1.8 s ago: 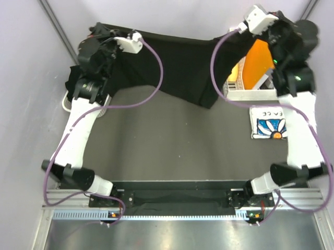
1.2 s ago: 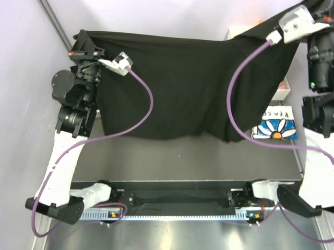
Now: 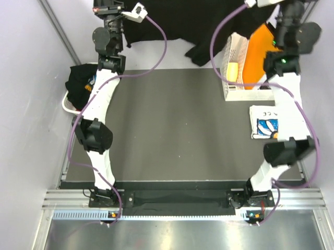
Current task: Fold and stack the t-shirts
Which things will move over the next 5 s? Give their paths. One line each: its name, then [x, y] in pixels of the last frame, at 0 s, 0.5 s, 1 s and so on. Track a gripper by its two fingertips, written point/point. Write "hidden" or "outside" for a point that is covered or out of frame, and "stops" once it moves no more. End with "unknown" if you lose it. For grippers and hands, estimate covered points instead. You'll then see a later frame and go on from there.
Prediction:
black t-shirt with brush-stroke print: [190, 18] [183, 68] [183, 87] [179, 102] [179, 105] [177, 109] [177, 110] [176, 114] [175, 118] [176, 104] [186, 73]
robot's left gripper: outside [122, 52]/[122, 52] [126, 90]/[126, 90] [128, 123]/[128, 123] [126, 141]/[126, 141] [124, 140]/[124, 140] [122, 143]/[122, 143] [121, 150]/[121, 150] [119, 157]/[119, 157] [124, 101]/[124, 101] [93, 28]/[93, 28]
robot's right gripper: outside [251, 43]/[251, 43] [246, 88]/[246, 88] [239, 129]/[239, 129] [242, 144]/[242, 144] [232, 148]/[232, 148] [232, 147]/[232, 147] [236, 164]/[236, 164] [236, 169]/[236, 169] [225, 117]/[225, 117] [307, 15]/[308, 15]

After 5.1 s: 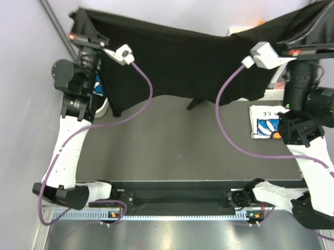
black t-shirt with brush-stroke print: [190, 63] [194, 83] [191, 91] [187, 46] [182, 73] [179, 95] [180, 104] [177, 105] [178, 88] [181, 88] [178, 94]
robot's left gripper: [81, 8]/[81, 8] outside [96, 6]/[96, 6] outside [113, 35]/[113, 35] [132, 118]/[132, 118] [129, 134]/[129, 134] [117, 129]/[117, 129] [101, 68]/[101, 68] [71, 39]/[71, 39] [96, 27]/[96, 27]
robot's right gripper: outside outside outside outside [268, 16]/[268, 16] [228, 119]/[228, 119] [234, 148]/[234, 148] [244, 138]/[244, 138] [272, 68]/[272, 68] [330, 34]/[330, 34] outside

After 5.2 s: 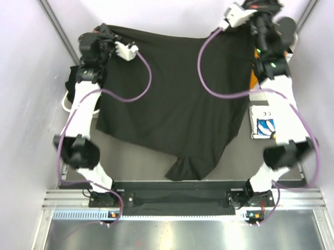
black t-shirt with brush-stroke print: [175, 96] [181, 54] [181, 52] [174, 96] [173, 104] [173, 107] [172, 111] [172, 115] [170, 121] [169, 125] [169, 126]
robot's left gripper: [104, 24]/[104, 24] outside [107, 50]/[107, 50] [120, 94]/[120, 94] [118, 131]/[118, 131] [116, 139]/[116, 139] [115, 143]/[115, 143] [113, 151]/[113, 151] [110, 162]/[110, 162] [108, 151]/[104, 166] [113, 100]/[120, 116]
robot's right gripper: outside outside [259, 37]/[259, 37] [231, 105]/[231, 105] [229, 128]/[229, 128] [232, 141]/[232, 141] [237, 152]/[237, 152] [235, 163]/[235, 163] [235, 168]/[235, 168] [240, 171]/[232, 153] [208, 111]/[212, 100]

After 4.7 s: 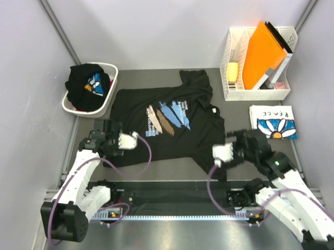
robot's left gripper: [108, 128]/[109, 146] [120, 99]/[127, 115] [125, 96]/[133, 110] [122, 82]/[132, 95] [118, 81]/[127, 94] [122, 82]/[129, 95] [124, 85]/[130, 98] [124, 85]/[130, 98] [124, 85]/[130, 98] [125, 86]/[131, 99] [127, 86]/[132, 100]
robot's right gripper: [232, 153]/[231, 133] [197, 96]/[202, 87] [193, 98]/[197, 90] [193, 98]/[196, 91] [194, 101]/[197, 94] [202, 99]/[204, 94] [200, 103]/[203, 98] [199, 104]/[201, 101] [200, 103]/[201, 101] [202, 100]/[202, 100] [212, 85]/[212, 85]

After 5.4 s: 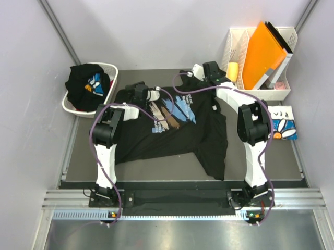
robot's left gripper: [127, 86]/[132, 100] [127, 88]/[131, 102] [128, 88]/[132, 101] [128, 91]/[132, 105] stops
robot's right gripper: [216, 85]/[222, 75] [216, 92]/[222, 85] [216, 94]/[220, 89] [209, 105]/[212, 100] [212, 102]/[214, 100] [214, 101]/[215, 99] [216, 98]/[216, 98] [225, 95]/[225, 95] [220, 101]/[225, 94] [217, 105]/[217, 104] [220, 115]/[220, 115]

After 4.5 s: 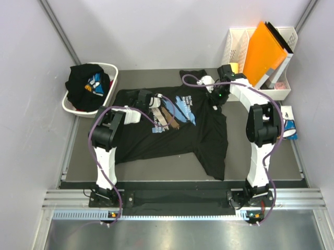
robot's left gripper: [128, 93]/[132, 107] [128, 94]/[132, 107] [128, 94]/[131, 108] [128, 94]/[131, 108] [127, 95]/[130, 109] [127, 90]/[131, 105] [128, 118]/[128, 118] [126, 136]/[126, 136] [127, 129]/[127, 129] [123, 130]/[123, 130] [117, 124]/[117, 124]
robot's right gripper: [217, 106]/[217, 106] [220, 115]/[220, 115] [221, 115]/[221, 115] [228, 120]/[228, 120] [232, 123]/[232, 122] [226, 99]/[230, 94] [231, 128]/[231, 128] [229, 124]/[229, 124] [225, 130]/[225, 130] stops

